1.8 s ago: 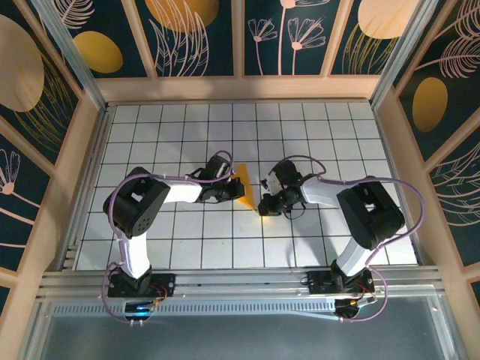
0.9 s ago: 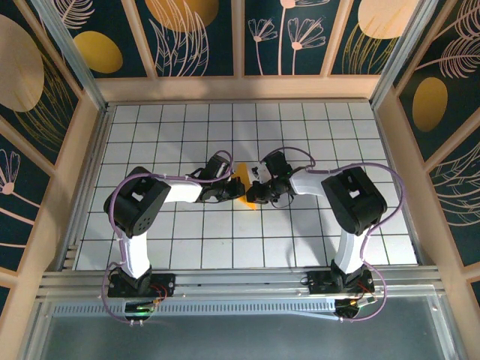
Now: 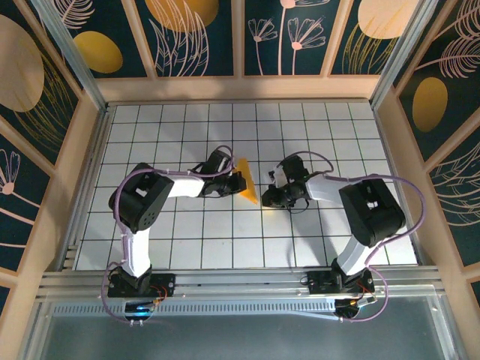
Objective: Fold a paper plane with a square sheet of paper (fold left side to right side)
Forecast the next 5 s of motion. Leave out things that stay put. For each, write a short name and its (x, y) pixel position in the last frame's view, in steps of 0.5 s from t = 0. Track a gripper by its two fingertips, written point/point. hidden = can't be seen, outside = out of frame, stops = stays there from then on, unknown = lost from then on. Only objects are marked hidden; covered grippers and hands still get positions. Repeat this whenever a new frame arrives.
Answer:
orange paper sheet: (243, 181) (239, 171) (237, 170) (237, 171) (241, 173) stops
robot's left gripper: (244, 187)/(245, 187) (239, 176)/(242, 175) (219, 177)/(224, 173) (213, 177)/(220, 171) (221, 170)/(227, 165) (227, 168)/(230, 165) (230, 168)/(230, 168) (234, 167)/(234, 167) stops
robot's right gripper: (262, 205)/(263, 205) (259, 176)/(268, 176) (247, 176)/(254, 176) (248, 174)/(248, 174) (250, 175)/(250, 175) (250, 173)/(250, 173) (254, 173)/(261, 172) (243, 189)/(253, 185) (248, 194)/(258, 190) (248, 194)/(257, 189) (249, 192)/(254, 190)

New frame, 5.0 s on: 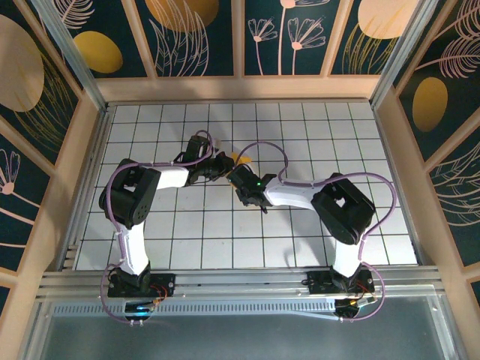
orange paper sheet: (242, 175) (241, 177) (240, 179) (239, 182) stops
robot's left gripper: (236, 167)/(236, 166) (223, 161)/(228, 157) (209, 171)/(215, 166) (222, 179)/(228, 175) (230, 185)/(236, 181) (232, 185)/(239, 181) stops
robot's right gripper: (249, 192)/(254, 190) (252, 192)/(252, 192) (253, 193)/(253, 193) (249, 197)/(249, 197) (248, 198)/(248, 198) (247, 199)/(247, 199) (247, 199)/(247, 199) (246, 198)/(247, 198) (249, 190)/(255, 190) (244, 185)/(250, 186) (245, 186)/(247, 186)

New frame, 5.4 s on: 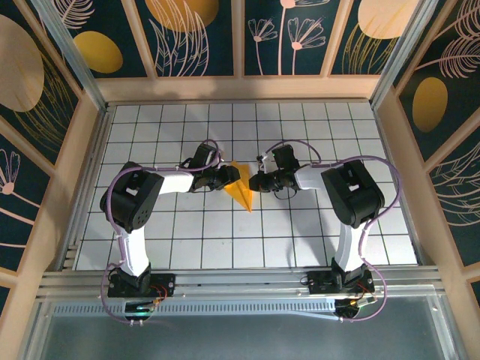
robot's left gripper: (232, 181)/(238, 178) (232, 181)/(238, 178) (232, 181)/(238, 177) (231, 181)/(239, 177) (233, 175)/(236, 173) (241, 176)/(241, 176) stops
robot's right gripper: (248, 187)/(248, 187) (249, 189)/(249, 189) (247, 189)/(247, 189) (248, 189)/(248, 189) (248, 189)/(248, 189) (248, 189)/(248, 189) (248, 189)/(248, 189) (248, 189)/(248, 189) (247, 183)/(251, 184) (250, 183)/(250, 183) (244, 201)/(244, 201)

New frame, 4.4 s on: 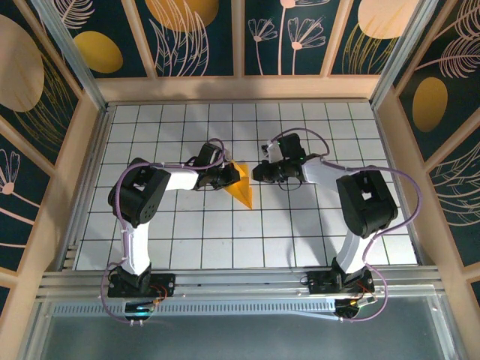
robot's right gripper: (252, 178)/(252, 178) (244, 200)/(244, 200) (246, 205)/(246, 205) (247, 208)/(247, 208) (248, 208)/(248, 208) (249, 208)/(249, 208) (250, 209)/(250, 209) (252, 215)/(252, 215) (247, 197)/(247, 197) stops

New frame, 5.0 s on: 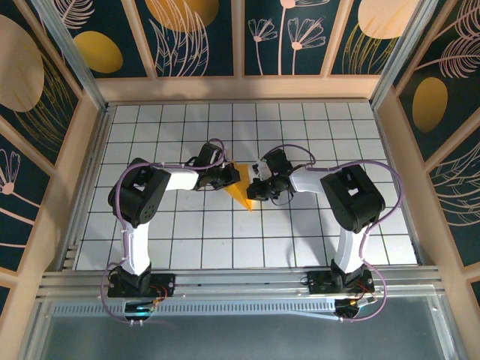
robot's left gripper: (238, 179)/(238, 179) (238, 179)/(238, 179) (238, 179)/(238, 179) (237, 178)/(240, 177) (237, 168)/(238, 168) (245, 183)/(245, 183) (243, 184)/(243, 184) (238, 180)/(239, 179) (235, 171)/(235, 171) (235, 166)/(236, 165) (233, 160)/(234, 159)

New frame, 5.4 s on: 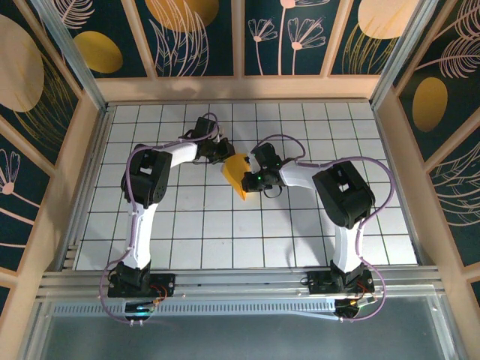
robot's left gripper: (231, 154)/(233, 154) (218, 142)/(219, 141) (209, 143)/(211, 141) (232, 162)/(234, 161) (241, 160)/(242, 160) (239, 163)/(239, 163) stops
robot's right gripper: (245, 189)/(245, 189) (245, 188)/(245, 188) (245, 189)/(246, 189) (245, 189)/(246, 189) (245, 189)/(246, 189) (246, 189)/(246, 189) (245, 187)/(245, 187) (238, 190)/(238, 190) (237, 186)/(237, 186) stops

